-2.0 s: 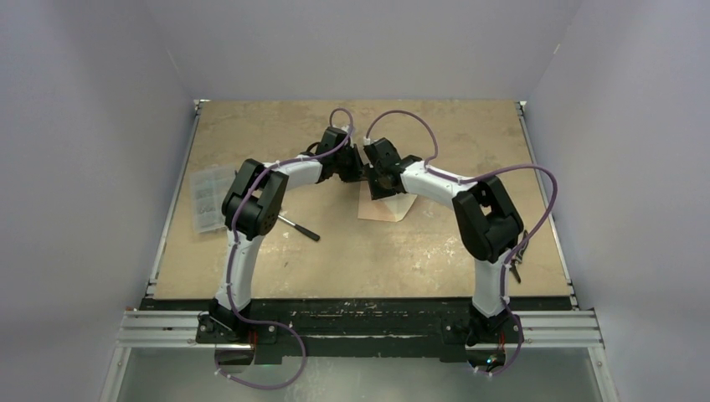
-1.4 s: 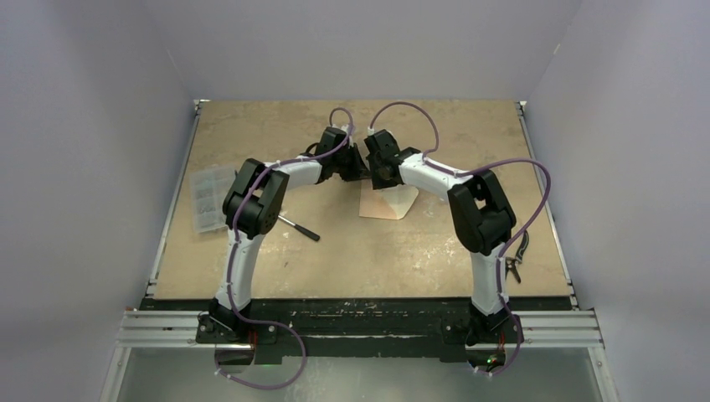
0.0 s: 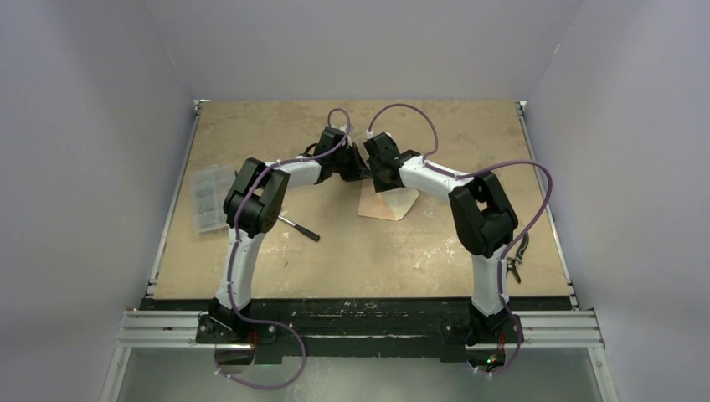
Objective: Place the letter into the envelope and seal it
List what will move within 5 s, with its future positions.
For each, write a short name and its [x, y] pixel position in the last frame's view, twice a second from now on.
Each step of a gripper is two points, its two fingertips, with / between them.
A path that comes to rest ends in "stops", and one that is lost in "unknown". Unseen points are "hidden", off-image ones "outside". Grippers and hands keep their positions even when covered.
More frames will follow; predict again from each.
green and white glue stick: hidden hidden hidden hidden hidden hidden [402, 170] [430, 197] [436, 210] [437, 210] [438, 201]
robot's right gripper: [382, 187]/[387, 186] [376, 193]/[381, 192] [376, 191]/[381, 189] [376, 187]/[380, 186] [368, 195]/[373, 193] [378, 189]/[383, 189] [385, 159]/[389, 159] [426, 197]/[429, 199] [428, 207]/[431, 210] [427, 201]/[436, 213] [432, 200]/[442, 214]

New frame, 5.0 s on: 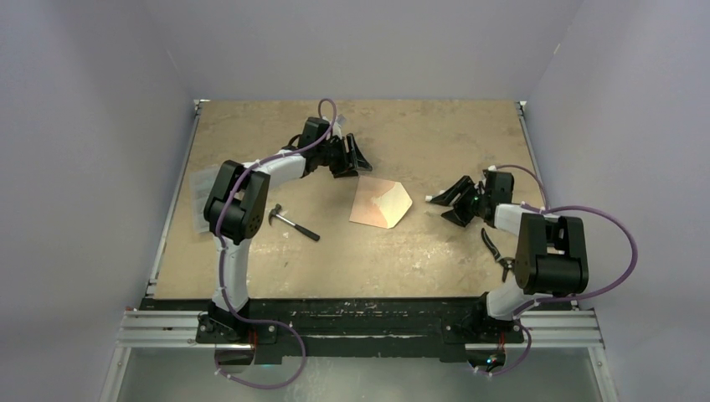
robot's left gripper: [359, 173]/[370, 168] [360, 173]/[370, 169] [360, 176]/[370, 171] [360, 176]/[368, 173] [359, 186]/[363, 184] [358, 191]/[362, 190] [359, 199]/[362, 199] stops
robot's right gripper: [433, 200]/[443, 213] [436, 203]/[443, 211] [435, 204]/[442, 211] [432, 205]/[441, 214] [416, 213]/[422, 217] [414, 211]/[419, 213] [395, 200]/[399, 201] [379, 193]/[383, 194] stops

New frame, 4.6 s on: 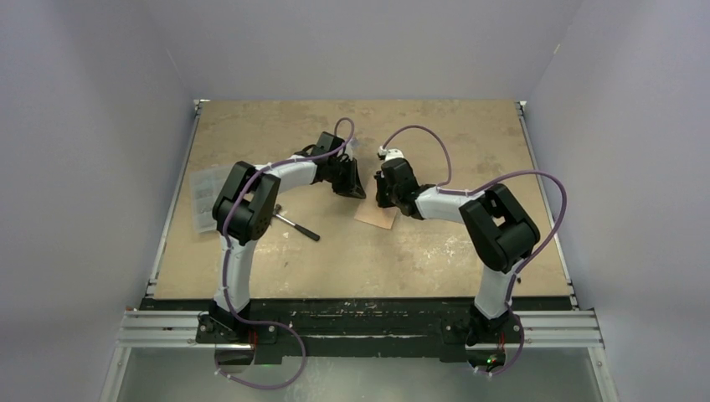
robot's right gripper: [377, 198]/[379, 198] [377, 196]/[381, 195] [380, 203]/[381, 203] [378, 205]/[381, 204] [382, 213]/[385, 212] [381, 223]/[386, 221] [385, 202]/[385, 202] [383, 200]/[383, 200] [387, 197]/[387, 197] [396, 192]/[397, 192] [399, 181]/[407, 181]

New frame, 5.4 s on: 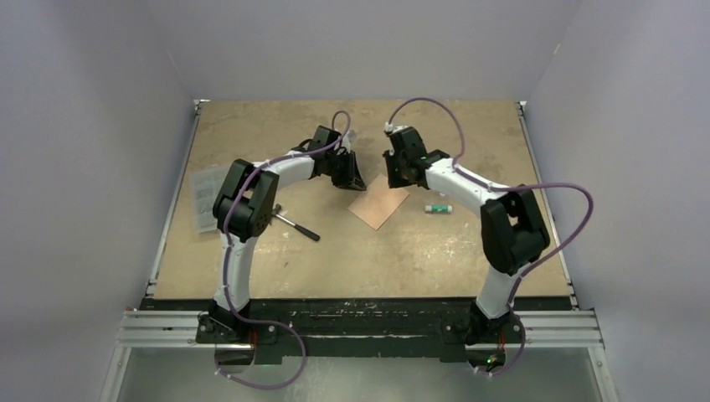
robot's left gripper: [363, 188]/[366, 188] [361, 185]/[363, 185] [358, 200]/[359, 200] stops
robot's right gripper: [390, 183]/[393, 182] [377, 199]/[378, 198] [376, 200]/[376, 200] [374, 202]/[375, 201] [376, 204]/[383, 203] [374, 209]/[386, 204] [372, 215]/[392, 205] [373, 203]/[383, 200] [377, 204]/[377, 204] stops

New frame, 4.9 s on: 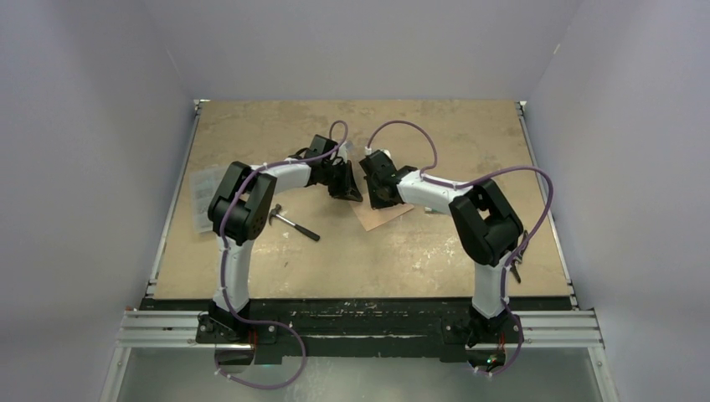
robot's left gripper: [361, 199]/[361, 199] [363, 208]/[365, 207] [372, 208]/[373, 208] [374, 220]/[375, 220] [372, 221]/[373, 220] [373, 220]/[374, 220] [373, 220]/[374, 220] [373, 220]/[373, 220] [373, 220]/[373, 220] [372, 213]/[373, 213] [346, 186]/[348, 186]
robot's right gripper: [379, 204]/[380, 204] [378, 204]/[379, 204] [378, 205]/[378, 205] [378, 204]/[379, 204] [386, 194]/[387, 194] [383, 186]/[385, 186] [378, 205]/[379, 205] [384, 203]/[386, 202] [394, 201]/[396, 201] [400, 178]/[410, 176] [415, 197]/[433, 192]

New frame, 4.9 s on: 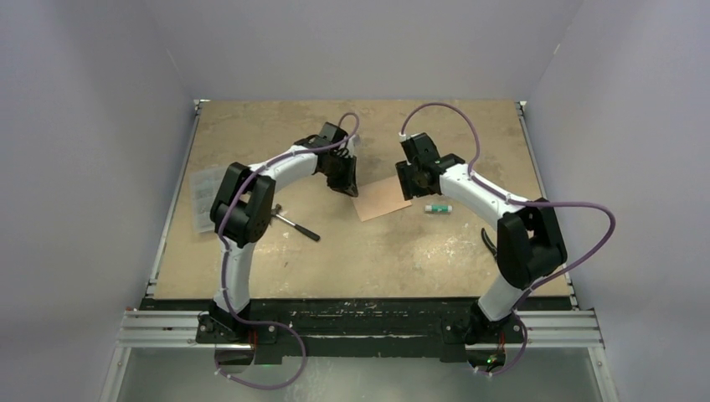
green and white glue stick: [438, 208] [438, 208] [440, 206] [439, 209] [435, 213] [431, 212] [409, 178] [382, 149] [372, 147] [371, 144] [372, 138]
robot's left gripper: [354, 194]/[357, 194] [339, 178]/[341, 177] [338, 179]/[340, 179] [338, 178]/[339, 178] [339, 179]/[341, 178] [340, 178]/[342, 178] [339, 164]/[360, 161] [368, 128]/[373, 130] [374, 133]/[376, 134] [375, 138]/[375, 138] [375, 127]/[375, 127]
robot's right gripper: [410, 194]/[429, 188] [426, 210]/[441, 203] [430, 211]/[442, 202] [428, 210]/[438, 203] [424, 218]/[437, 211] [432, 220]/[436, 219] [411, 177]/[415, 175] [376, 149]/[378, 147] [369, 150]/[371, 149] [368, 150]/[370, 149] [368, 157]/[371, 153]

